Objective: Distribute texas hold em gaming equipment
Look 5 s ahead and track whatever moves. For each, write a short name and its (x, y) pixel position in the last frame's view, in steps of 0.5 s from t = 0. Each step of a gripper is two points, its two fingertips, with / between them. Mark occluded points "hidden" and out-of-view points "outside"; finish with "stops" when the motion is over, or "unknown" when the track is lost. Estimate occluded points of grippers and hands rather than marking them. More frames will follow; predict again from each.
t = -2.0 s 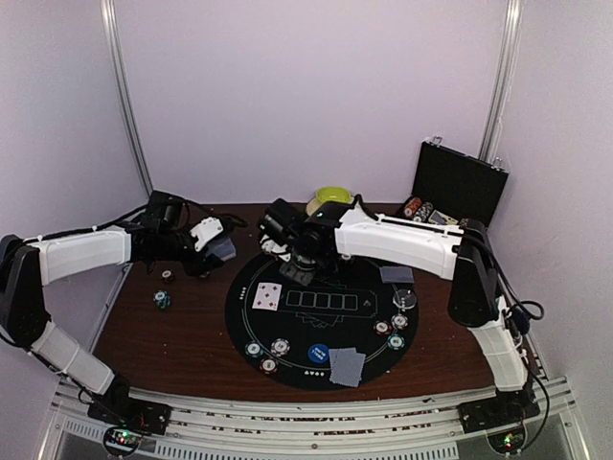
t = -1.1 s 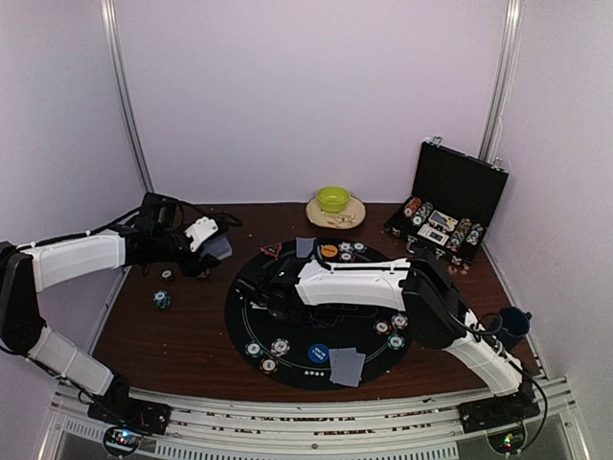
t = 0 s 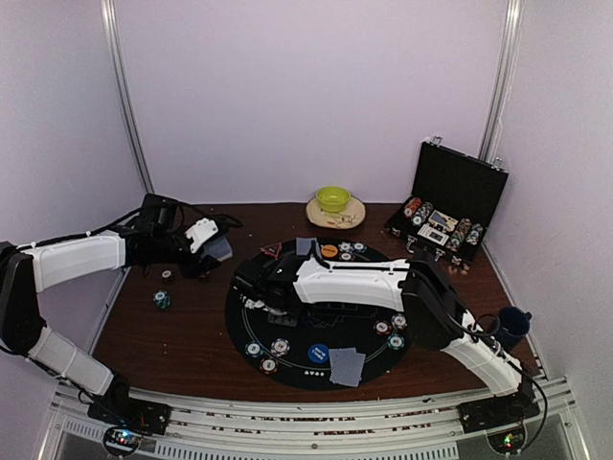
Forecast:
deck of blue-backed cards: (216, 249) (217, 250) (219, 246) (228, 242) (246, 251) (261, 259) stops
queen playing card: hidden hidden hidden hidden hidden (262, 257) (263, 259) (265, 260) (267, 262) (267, 263) (281, 259)
left gripper: (223, 239)/(219, 262) (224, 239)/(220, 262) (225, 235)/(222, 259) (234, 232)/(230, 255) (251, 241)/(246, 264) (266, 249)/(260, 271) (267, 250)/(261, 273) stops
right gripper: (280, 318)/(284, 323) (279, 312)/(283, 320) (285, 290)/(287, 302) (292, 258)/(290, 271) (283, 246)/(281, 260) (275, 238)/(274, 251) (275, 243)/(275, 255) (274, 248)/(275, 259) (275, 255)/(276, 263) (277, 261)/(278, 264) (291, 253)/(292, 257)

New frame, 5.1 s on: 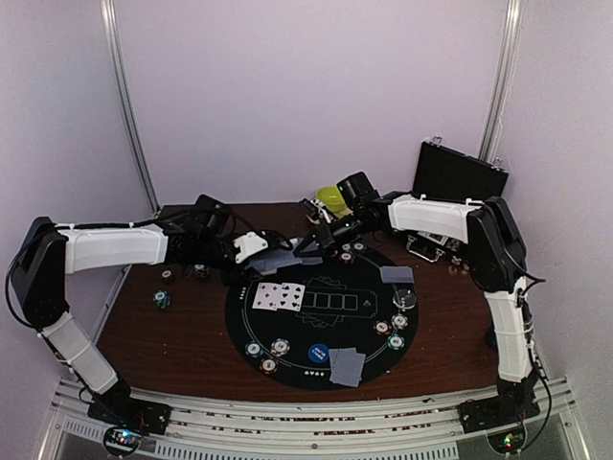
deck of blue-backed cards: (262, 264) (255, 261) (239, 243) stops
queen playing card: (284, 258) (328, 221) (324, 271) hidden hidden hidden hidden (314, 300) stops
left gripper: (269, 254)/(262, 275) (262, 252)/(256, 273) (244, 232)/(240, 254) stops
right gripper: (294, 251)/(295, 255) (338, 216)/(339, 220) (322, 272)/(326, 276) (316, 302)/(320, 305) (310, 318)/(314, 321) (306, 323)/(309, 329) (300, 302)/(306, 312) (290, 258)/(303, 273) (276, 242)/(289, 258) (264, 243)/(274, 260) (261, 255)/(272, 270)

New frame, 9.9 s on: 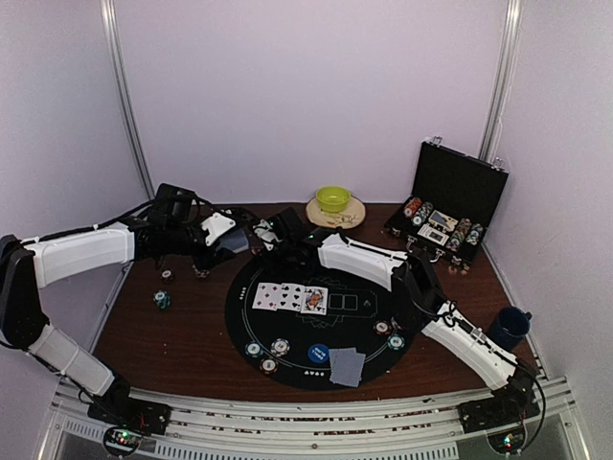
right gripper: (256, 256)/(267, 267) (255, 254)/(268, 267) (255, 252)/(268, 266) (258, 253)/(270, 264) (261, 254)/(271, 262) (261, 251)/(271, 259) (261, 246)/(271, 255) (269, 241)/(279, 250) (273, 243)/(283, 251) (269, 250)/(280, 258) (266, 250)/(278, 260)

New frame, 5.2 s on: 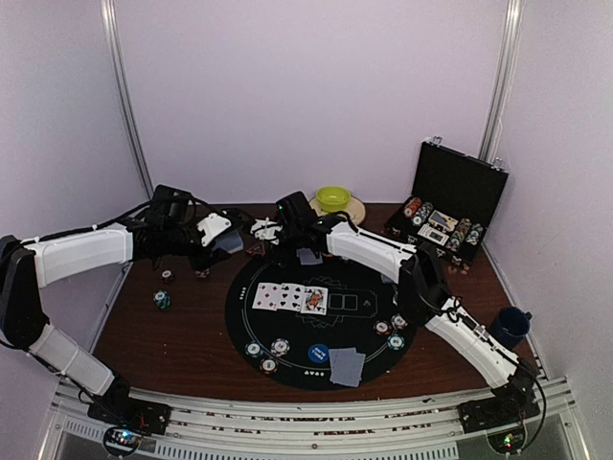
right gripper: (265, 249)/(277, 259) (259, 246)/(271, 258) (253, 242)/(264, 257) (255, 246)/(266, 258) (259, 251)/(268, 260) (259, 252)/(268, 260) (257, 252)/(266, 260) (259, 253)/(267, 261) (260, 256)/(268, 264) stops

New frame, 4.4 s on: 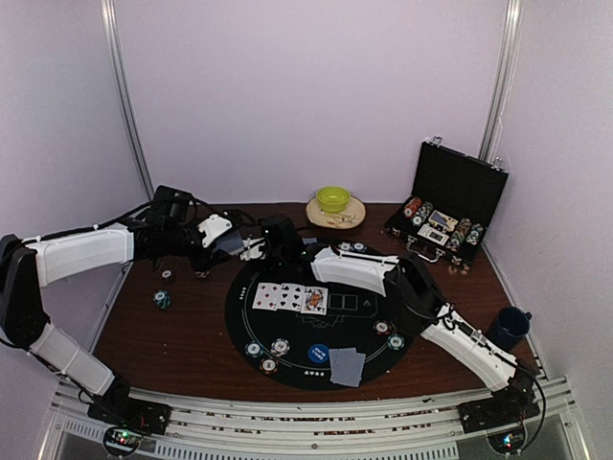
deck of blue-backed cards: (229, 243) (229, 243) (229, 242) (229, 242) (229, 242) (225, 243) (221, 244) (214, 274) (211, 299) (220, 297) (235, 282)
left gripper: (235, 233)/(231, 256) (235, 232)/(231, 255) (235, 232)/(231, 255) (235, 232)/(231, 255) (235, 232)/(231, 255) (231, 233)/(227, 256) (227, 234)/(223, 257) (221, 265)/(214, 287) (218, 291)/(210, 312) (227, 288)/(218, 310) (241, 272)/(233, 295)
right gripper: (261, 259)/(269, 267) (261, 257)/(270, 266) (261, 256)/(270, 265) (261, 257)/(271, 266) (262, 259)/(272, 267) (262, 253)/(273, 261) (262, 247)/(274, 255) (303, 236)/(318, 244) (324, 248)/(342, 257) (315, 254)/(330, 264) (296, 249)/(304, 259)

